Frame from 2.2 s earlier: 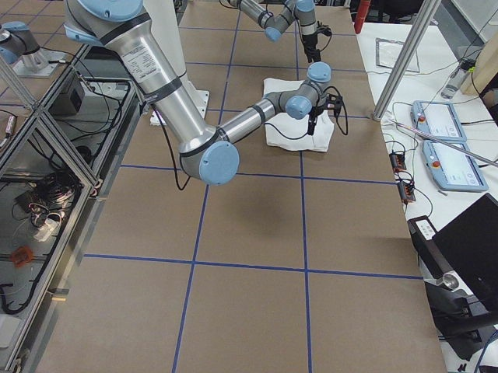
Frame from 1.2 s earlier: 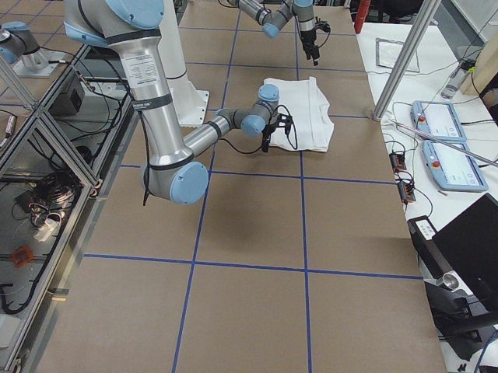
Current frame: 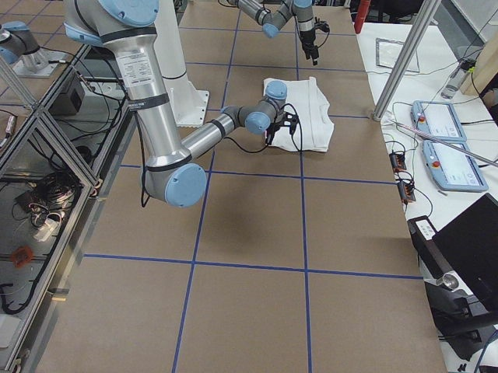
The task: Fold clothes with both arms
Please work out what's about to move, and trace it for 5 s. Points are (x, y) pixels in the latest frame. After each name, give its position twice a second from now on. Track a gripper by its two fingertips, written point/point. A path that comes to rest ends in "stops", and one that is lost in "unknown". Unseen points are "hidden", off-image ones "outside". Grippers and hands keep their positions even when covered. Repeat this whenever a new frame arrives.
white shirt: (299, 115) (299, 115) (299, 115) (299, 115) (299, 115) (290, 127) (268, 140) (247, 146) (236, 148) (225, 150) (219, 151)
robot's left gripper: (308, 60)/(314, 66) (308, 60)/(314, 65) (308, 60)/(314, 65) (307, 59)/(314, 65) (307, 59)/(314, 65) (308, 59)/(314, 64) (308, 58)/(314, 63) (306, 59)/(312, 64) (304, 59)/(310, 64) (286, 69)/(291, 74) (238, 92)/(244, 98)
robot's right gripper: (269, 143)/(269, 143) (268, 135)/(266, 145) (273, 135)/(271, 150) (273, 139)/(271, 148) (271, 144)/(271, 144) (263, 148)/(263, 149) (230, 156)/(230, 157) (183, 147)/(183, 147) (164, 142)/(163, 145) (185, 129)/(179, 143) (223, 114)/(216, 131)

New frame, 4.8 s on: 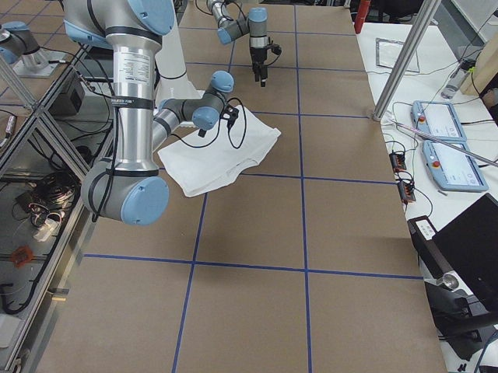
white shirt: (219, 151) (219, 151) (219, 151) (219, 151) (226, 145) (235, 138) (258, 129) (278, 121) (287, 120) stops
robot's left gripper: (260, 81)/(266, 86) (230, 100)/(235, 106) (230, 107)/(236, 114) (236, 109)/(240, 113) (242, 110)/(242, 111) (262, 101)/(262, 101) (289, 90)/(290, 90) (312, 94)/(312, 94) (326, 97)/(326, 97) (330, 98)/(331, 99) (334, 92)/(336, 95)
robot's right gripper: (206, 121)/(199, 137) (231, 112)/(224, 128) (234, 111)/(227, 128) (234, 111)/(227, 128) (234, 111)/(227, 128) (238, 113)/(230, 129) (242, 110)/(235, 127) (244, 110)/(237, 127) (246, 111)/(238, 128) (247, 110)/(240, 127) (251, 109)/(245, 127)

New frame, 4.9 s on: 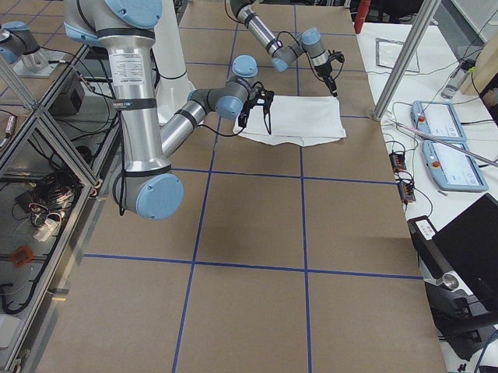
robot's left gripper: (333, 95)/(335, 97) (324, 80)/(328, 86) (304, 63)/(307, 68) (296, 62)/(298, 67) (294, 63)/(297, 68) (293, 65)/(295, 70) (291, 67)/(294, 72) (291, 68)/(293, 73) stops
robot's right gripper: (250, 109)/(244, 126) (253, 111)/(249, 128) (253, 108)/(251, 121) (248, 113)/(249, 124) (244, 118)/(245, 128) (241, 123)/(243, 133) (239, 126)/(242, 135) (242, 130)/(245, 139) (241, 138)/(245, 148) (246, 132)/(249, 142) (262, 121)/(266, 131)

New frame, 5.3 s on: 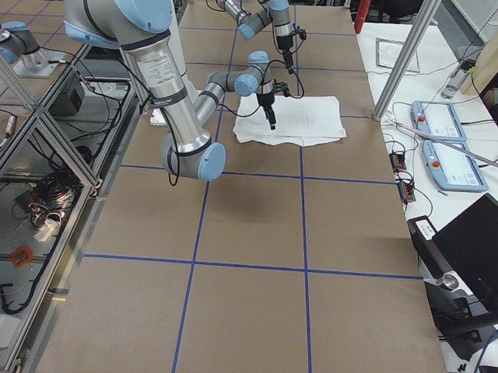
robot's left gripper: (288, 70)/(291, 75) (289, 70)/(291, 75) (288, 70)/(291, 75) (289, 70)/(291, 75) (289, 70)/(291, 75) (288, 69)/(291, 74) (271, 70)/(274, 74) (246, 85)/(250, 90) (243, 92)/(247, 98) (243, 95)/(247, 100) (244, 97)/(247, 100)
robot's right gripper: (271, 120)/(276, 129) (277, 124)/(282, 134) (276, 131)/(281, 141) (276, 132)/(281, 142) (277, 140)/(282, 150) (278, 141)/(284, 152) (273, 127)/(278, 140) (265, 115)/(268, 130) stops

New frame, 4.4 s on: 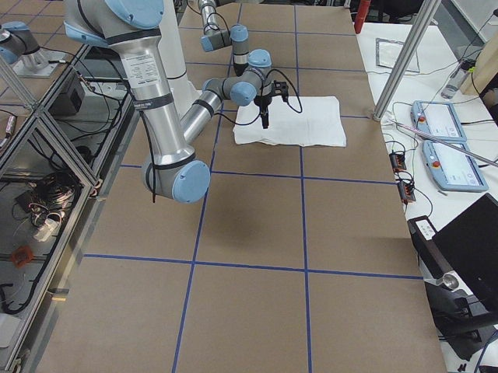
robot's right gripper: (263, 113)/(265, 128) (263, 113)/(265, 128) (263, 113)/(265, 128) (258, 109)/(256, 125) (251, 114)/(242, 127) (247, 120)/(235, 131) (244, 126)/(232, 136) stops

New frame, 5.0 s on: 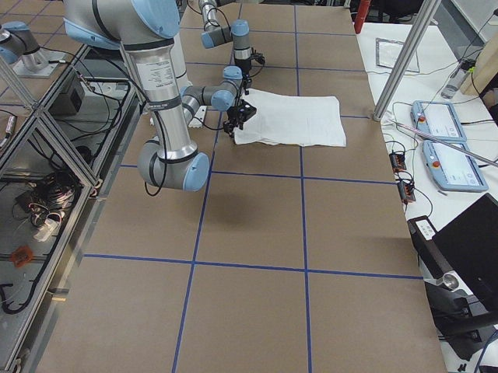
white shirt: (289, 120) (289, 120) (288, 120) (286, 119) (278, 115) (273, 112) (272, 111) (271, 110) (273, 110) (278, 110) (279, 110)
robot's left gripper: (247, 95)/(247, 95) (247, 95)/(247, 95) (247, 95)/(247, 95) (246, 94)/(247, 95) (239, 87)/(240, 88) (222, 78)/(223, 79) (219, 73)/(219, 73) (240, 66)/(241, 66) (265, 59)/(265, 60) (281, 67)/(281, 67) (290, 73)/(291, 73)
robot's right gripper: (241, 129)/(231, 137) (240, 131)/(233, 136) (238, 132)/(235, 134) (238, 129)/(237, 129) (236, 119)/(236, 120) (223, 106)/(222, 107) (219, 102)/(219, 103) (239, 98)/(238, 99) (264, 92)/(264, 93) (278, 95)/(277, 96) (282, 103)/(281, 104)

